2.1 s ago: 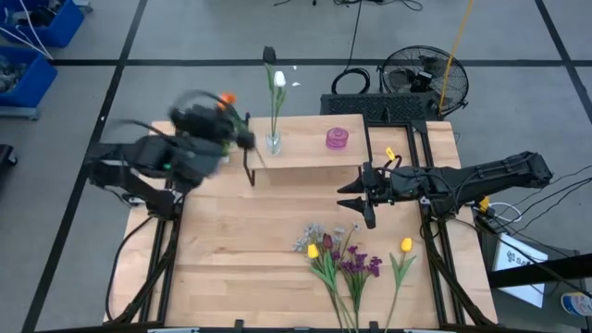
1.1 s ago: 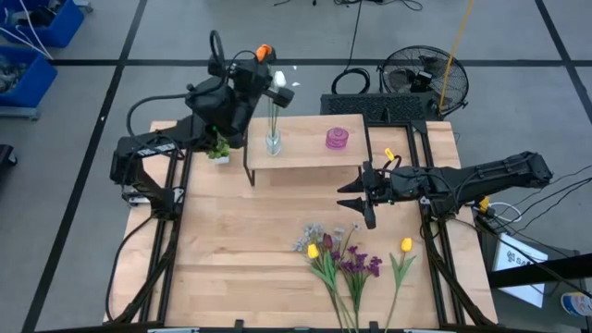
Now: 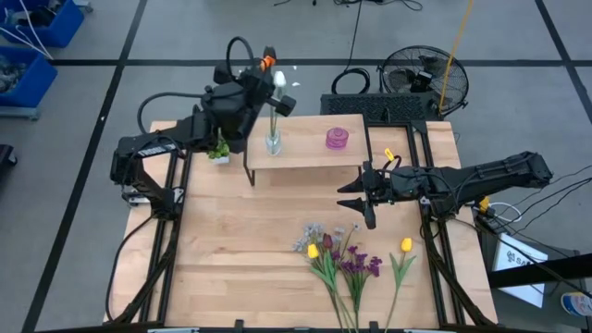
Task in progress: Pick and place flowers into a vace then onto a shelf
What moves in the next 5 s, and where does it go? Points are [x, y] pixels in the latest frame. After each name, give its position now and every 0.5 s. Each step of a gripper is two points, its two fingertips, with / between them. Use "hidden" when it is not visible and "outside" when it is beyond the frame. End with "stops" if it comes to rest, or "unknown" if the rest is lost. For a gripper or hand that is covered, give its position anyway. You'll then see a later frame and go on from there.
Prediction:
orange tulip: [267, 93] [267, 96] [269, 105] [271, 115] [273, 123] [274, 128] hidden hidden [274, 154] [274, 157] [270, 154]
robot's left gripper: [269, 62]/[269, 62] [267, 67]/[268, 67] [266, 77]/[275, 83] [267, 90]/[281, 99] [269, 98]/[284, 108] [268, 110]/[282, 120] [268, 119]/[281, 129] [272, 123]/[285, 133] [276, 137]/[288, 148] [277, 150]/[289, 161] [266, 134]/[279, 145]

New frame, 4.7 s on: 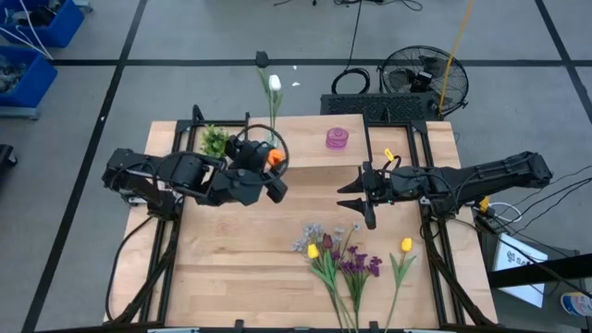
orange tulip: [274, 158] [267, 149] stops
yellow tulip: [401, 275] [401, 275] [401, 275] [401, 275] [401, 275] [401, 275] [390, 269] [374, 259] [356, 239] [337, 218] [327, 204]
robot's left gripper: [274, 148]/[286, 159] [266, 128]/[280, 139] [255, 97]/[271, 109] [230, 104]/[247, 117] [232, 112]/[248, 124] [233, 114]/[250, 127] [234, 115]/[250, 128] [245, 125]/[259, 138] [284, 183]/[291, 198] [311, 185]/[320, 199] [315, 183]/[323, 197]
robot's right gripper: [337, 202]/[338, 192] [337, 202]/[338, 192] [339, 203]/[339, 193] [376, 234]/[376, 225] [403, 236]/[410, 231] [406, 240]/[414, 235] [401, 240]/[406, 237] [360, 226]/[360, 226] [376, 169]/[376, 169] [347, 176]/[347, 176] [329, 182]/[329, 182]

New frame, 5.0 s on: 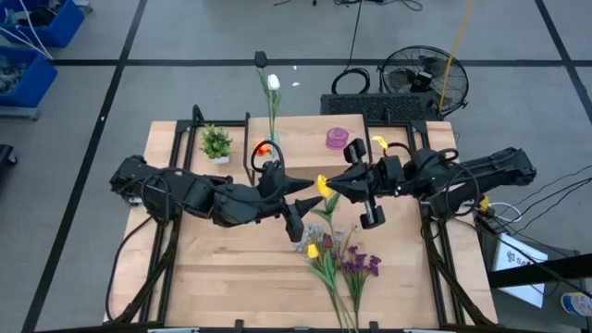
yellow tulip: [327, 204] [324, 204] [324, 200] [335, 190] [337, 187] [334, 187] [329, 185] [320, 182] [311, 178] [254, 140] [237, 105]
robot's left gripper: [315, 183]/[323, 197] [318, 184]/[325, 199] [311, 177]/[319, 192] [301, 186]/[308, 203] [320, 188]/[327, 204] [324, 181]/[332, 196] [330, 176]/[337, 190] [333, 181]/[333, 182] [327, 185]/[327, 186] [251, 134]/[251, 134] [231, 92]/[232, 92]
robot's right gripper: [329, 182]/[329, 182] [330, 180]/[330, 180] [329, 181]/[329, 181] [349, 160]/[349, 160] [353, 159]/[353, 159] [353, 159]/[353, 159] [345, 161]/[345, 161] [342, 160]/[341, 154] [349, 175]/[342, 154] [350, 196]/[343, 174] [347, 196]/[340, 174]

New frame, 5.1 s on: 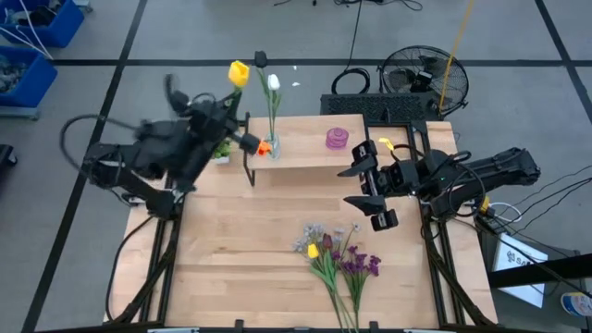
yellow tulip: [238, 97] [255, 87] [269, 85] [273, 93] [275, 108] [275, 104] [275, 100] stops
robot's left gripper: [241, 91]/[241, 91] [257, 83]/[257, 83] [272, 80]/[272, 81] [274, 89]/[274, 89] [276, 103]/[278, 105] [274, 101]/[280, 105] [274, 82]/[287, 93] [249, 47]/[266, 60] [261, 109]/[270, 127] [285, 206]/[287, 227] [302, 231]/[306, 251]
robot's right gripper: [347, 196]/[340, 174] [359, 191]/[352, 168] [362, 191]/[356, 169] [361, 191]/[356, 169] [361, 191]/[356, 169] [361, 191]/[356, 169] [361, 192]/[356, 169] [347, 188]/[344, 168] [342, 206]/[342, 191] [380, 260]/[381, 250] [366, 271]/[373, 267]

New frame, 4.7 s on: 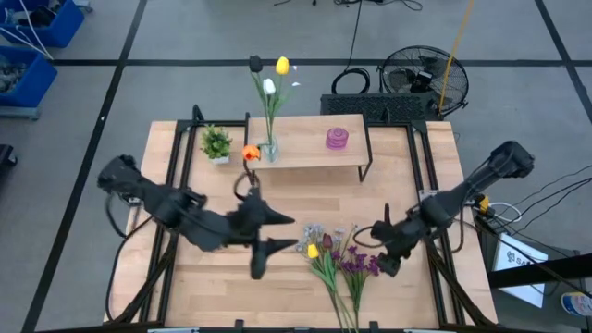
yellow tulip: [327, 278] [327, 278] [327, 278] [327, 278] [327, 278] [327, 278] [327, 277] [327, 277] [327, 274] [335, 247] [340, 230]
dark red tulip: [334, 274] [334, 274] [334, 274] [334, 274] [334, 274] [334, 274] [332, 274] [332, 274] [333, 271] [336, 247] [336, 243]
pale blue flower sprig: [327, 261] [327, 261] [327, 261] [327, 261] [327, 261] [327, 261] [327, 261] [327, 261] [329, 259] [329, 231] [330, 221]
robot's left gripper: [295, 222]/[298, 242] [303, 231]/[306, 251] [304, 218]/[310, 235] [307, 217]/[312, 234] [309, 222]/[316, 237] [310, 257]/[321, 266] [311, 254]/[323, 257] [307, 252]/[320, 254] [313, 244]/[316, 245] [322, 226]/[322, 226] [335, 207]/[335, 208]
robot's right gripper: [381, 272]/[387, 264] [364, 264]/[371, 262] [347, 243]/[347, 241] [358, 259]/[358, 259] [374, 283]/[373, 279] [348, 255]/[346, 248] [349, 256]/[346, 249] [350, 258]/[347, 251] [349, 257]/[347, 250] [349, 256]/[346, 249] [340, 233]/[337, 226]

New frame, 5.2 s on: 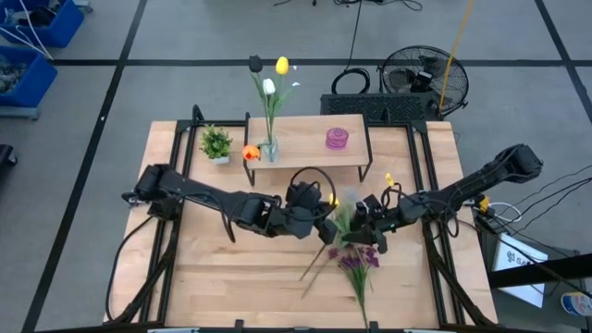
yellow tulip: [340, 227] [343, 233] [347, 229] [356, 169] [357, 108] [336, 99] [322, 100] [308, 101] [302, 105] stops
robot's left gripper: [335, 204]/[335, 205] [334, 211]/[337, 215] [333, 220]/[339, 229] [308, 192]/[312, 203] [306, 185]/[311, 197] [304, 187]/[309, 200] stops
robot's right gripper: [341, 238]/[338, 231] [339, 232]/[338, 232] [341, 229]/[341, 229] [383, 146]/[383, 146] [345, 107]/[345, 107] [331, 95]/[331, 95] [328, 103]/[330, 100] [332, 101]/[336, 93] [362, 137]/[362, 127] [356, 213]/[354, 204] [362, 233]/[365, 227]

